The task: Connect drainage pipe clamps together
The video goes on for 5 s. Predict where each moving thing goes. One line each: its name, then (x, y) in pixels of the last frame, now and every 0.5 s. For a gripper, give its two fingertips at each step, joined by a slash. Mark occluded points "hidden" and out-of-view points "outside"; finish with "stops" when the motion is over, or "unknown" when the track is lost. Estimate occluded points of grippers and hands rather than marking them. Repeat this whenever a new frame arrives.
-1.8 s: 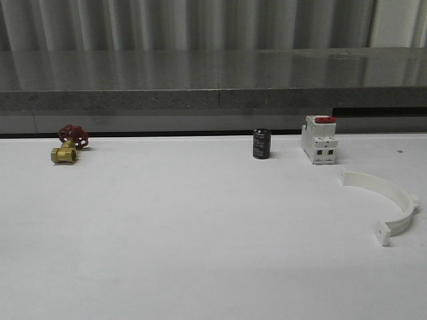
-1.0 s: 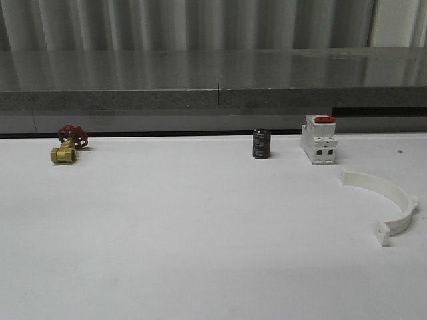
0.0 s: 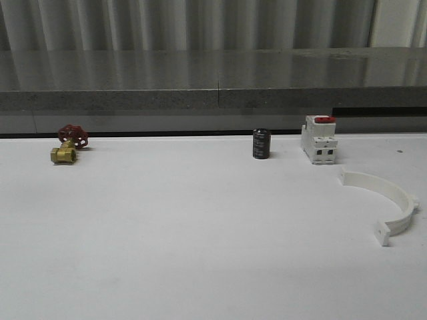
white half-ring pipe clamp: hidden hidden hidden hidden hidden hidden (19, 128) (96, 159) (150, 189) (155, 206) (155, 209)
robot's left gripper: outside outside outside outside outside outside outside (80, 155)/(92, 153) (121, 213)/(133, 212) (121, 215)/(137, 213) (105, 200)/(152, 196)

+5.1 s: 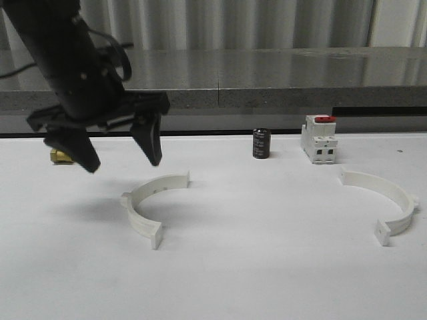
white half-ring pipe clamp: (381, 206) (381, 206) (381, 206) (381, 206) (381, 206) (381, 206) (381, 206) (381, 206) (381, 206) (365, 199) (272, 173)
robot's left gripper: (104, 178)/(150, 175) outside/(35, 37) outside outside stops
robot's right gripper: outside outside outside outside outside outside outside (408, 196)/outside (407, 211)/outside (402, 204)/(418, 207) (290, 181)/(306, 185)

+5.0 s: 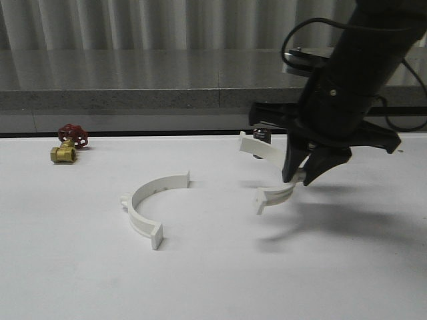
white half-ring pipe clamp: (272, 173) (234, 195) (219, 203) (211, 204) (205, 204) (202, 207) stops
robot's right gripper: (290, 181)/(306, 185) (248, 196)/(264, 197) (233, 203)/(249, 204) (228, 212)/(244, 213) (219, 212)/(235, 214) (207, 210)/(235, 215) (208, 183)/(236, 184) (241, 92)/(271, 90) outside outside outside

